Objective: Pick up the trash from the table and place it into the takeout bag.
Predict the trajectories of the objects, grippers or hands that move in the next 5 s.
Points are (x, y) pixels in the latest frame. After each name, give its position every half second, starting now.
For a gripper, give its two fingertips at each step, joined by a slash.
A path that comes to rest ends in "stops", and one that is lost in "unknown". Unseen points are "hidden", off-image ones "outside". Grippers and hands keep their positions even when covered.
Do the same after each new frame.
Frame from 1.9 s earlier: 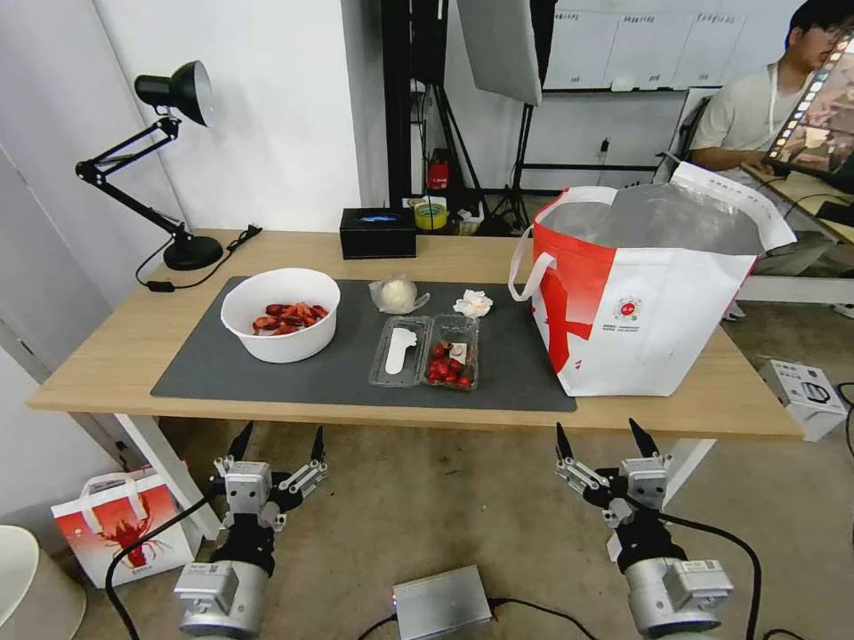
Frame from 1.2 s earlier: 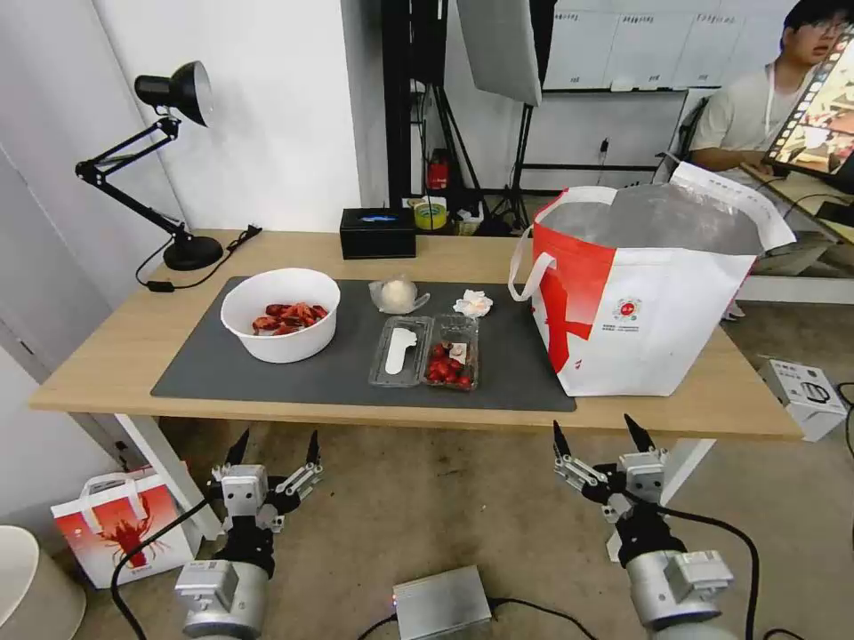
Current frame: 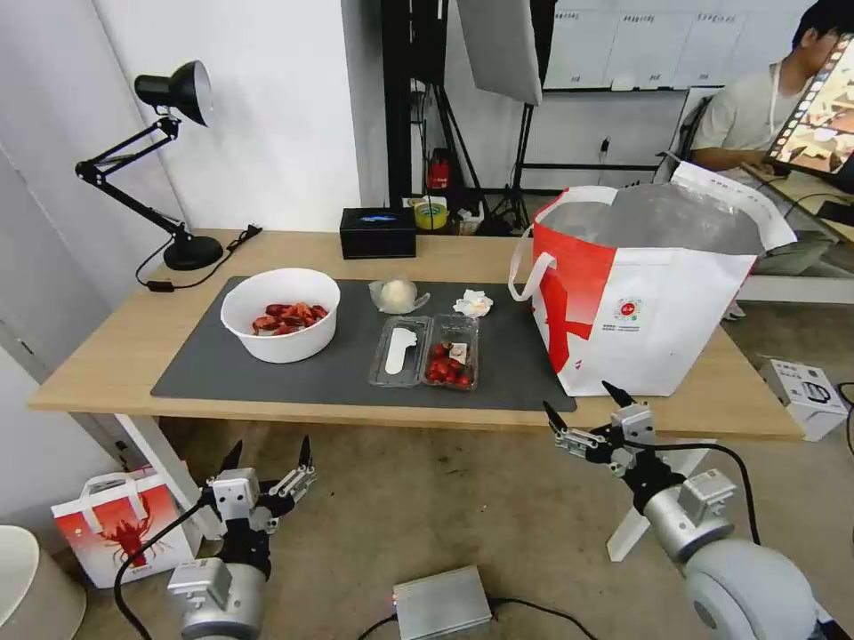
robot's left gripper: (239, 446)/(308, 438) (244, 435)/(308, 423) (279, 412)/(324, 386) (332, 417)/(362, 377) (353, 403)/(379, 361) (378, 395)/(407, 356) (395, 398)/(424, 359) (407, 396)/(436, 357) (406, 391)/(434, 353) (396, 386)/(425, 348) (389, 364)/(414, 323)

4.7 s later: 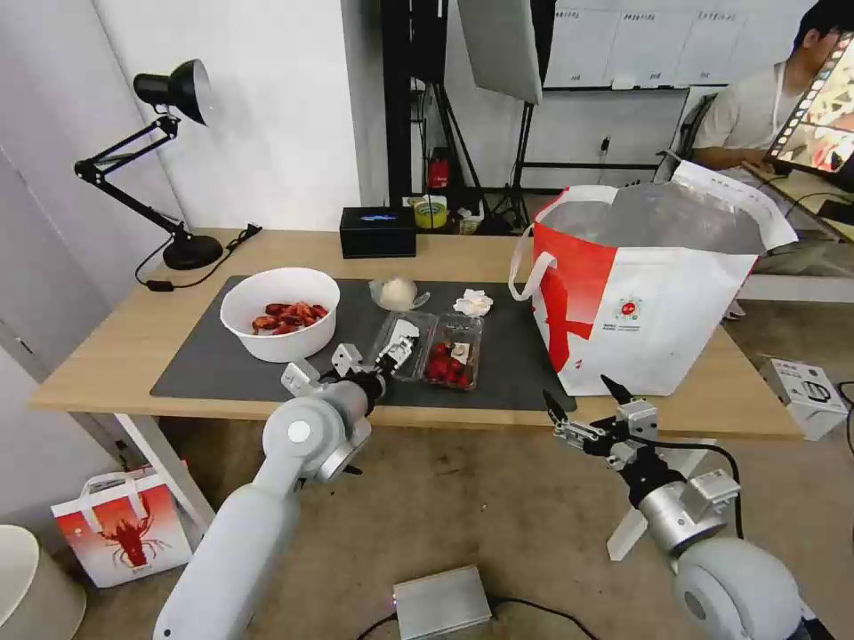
clear plastic box of cherry tomatoes: (431, 351) (438, 348) (446, 347) stops
robot's left gripper: (391, 378)/(417, 338) (392, 361)/(417, 321) (408, 345)/(433, 306) (415, 346)/(441, 308) (411, 322)/(434, 286) (431, 294)/(449, 287) (450, 325)/(450, 325) (451, 340)/(451, 340) (457, 355)/(457, 355) (481, 360)/(481, 360) (471, 337)/(471, 337)
robot's right gripper: (604, 380)/(545, 395) (604, 380)/(546, 395) (603, 377)/(545, 392) (593, 377)/(539, 386) (579, 378)/(533, 375) (579, 378)/(533, 374) (577, 377)/(533, 372) (572, 376)/(533, 364) (565, 375)/(537, 350) (575, 370)/(552, 338) (572, 371)/(550, 339)

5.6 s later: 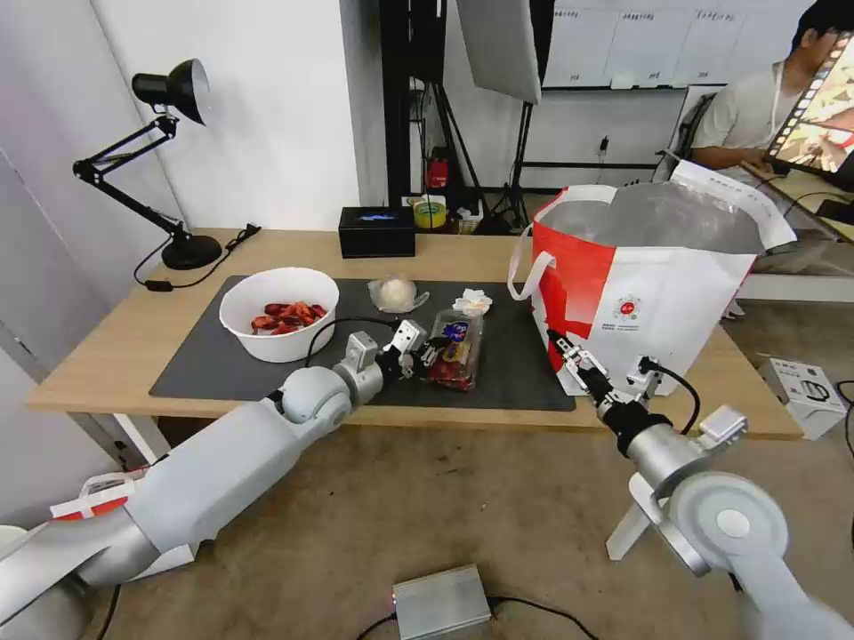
robot's right gripper: (570, 367)/(548, 334) (568, 362)/(548, 328) (547, 352)/(526, 316) (527, 348)/(504, 312) (518, 346)/(490, 311) (514, 346)/(483, 311) (503, 337)/(469, 301) (499, 341)/(465, 306) (491, 347)/(458, 311) (487, 349)/(455, 313) (482, 347)/(449, 312)

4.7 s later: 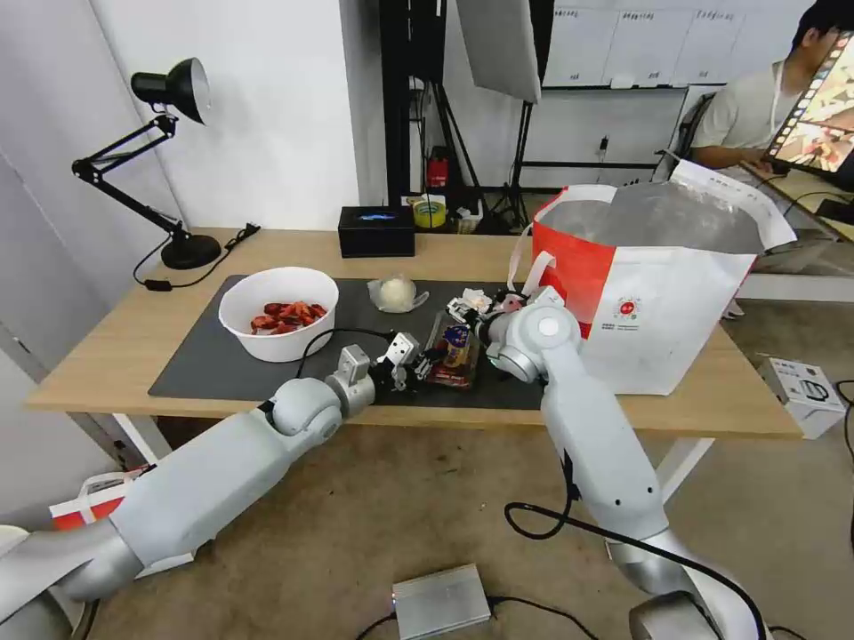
robot's left gripper: (446, 351)/(447, 351) (448, 350)/(449, 350) (449, 349)/(449, 349) (451, 349)/(451, 349) (448, 348)/(448, 349) (448, 348)/(448, 348) (448, 346)/(448, 346) (451, 347)/(451, 348) (448, 347)/(448, 347) (440, 324)/(440, 324) (395, 325)/(395, 325)
robot's right gripper: (481, 347)/(449, 311) (488, 349)/(455, 314) (483, 348)/(450, 313) (480, 350)/(448, 315) (477, 348)/(445, 314) (474, 347)/(442, 312) (471, 349)/(439, 314) (472, 344)/(453, 324) (462, 338)/(460, 336) stops

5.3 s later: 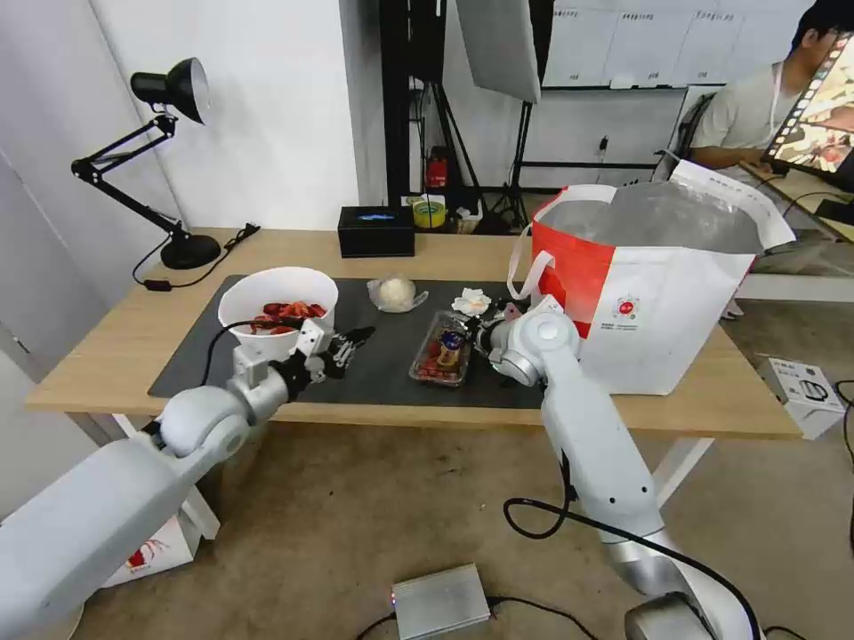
clear plastic box of cherry tomatoes: (443, 348) (444, 345) (443, 327) (472, 270) (500, 213) (543, 178) (605, 178) (667, 177) (659, 197) (651, 216) hidden
robot's left gripper: (374, 328)/(374, 328) (331, 330)/(341, 335) (289, 345)/(327, 355) (250, 380)/(305, 385) (241, 388)/(298, 391) (244, 390)/(301, 394) (250, 391)/(307, 396) (260, 395)/(316, 400) stops
robot's right gripper: (465, 338)/(465, 337) (463, 323)/(462, 322) (461, 307)/(460, 306) (454, 248)/(454, 247) (487, 187)/(487, 186) (579, 128)/(579, 127) (680, 127)/(679, 125) (709, 154)/(709, 153) (695, 174)/(695, 173) (689, 195)/(685, 182) (697, 210)/(682, 167)

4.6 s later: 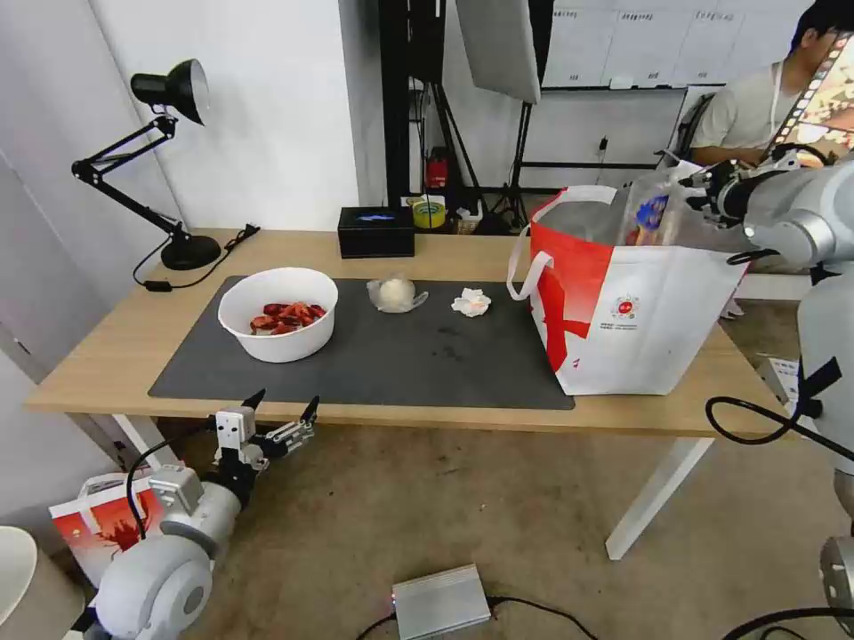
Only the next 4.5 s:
robot's left gripper: (262, 394)/(318, 399) (265, 399)/(321, 404) (263, 404)/(320, 408) (253, 407)/(311, 410) (235, 417)/(295, 418) (232, 422)/(292, 423) (222, 424)/(283, 423) (213, 422)/(275, 421) stops
robot's right gripper: (692, 197)/(686, 180) (695, 212)/(678, 163) (700, 184)/(685, 123) (662, 218)/(605, 214) (593, 323)/(533, 335) (590, 363)/(531, 376) (597, 385)/(541, 395) (606, 398)/(549, 405) (607, 413)/(550, 418) (604, 415)/(547, 421)

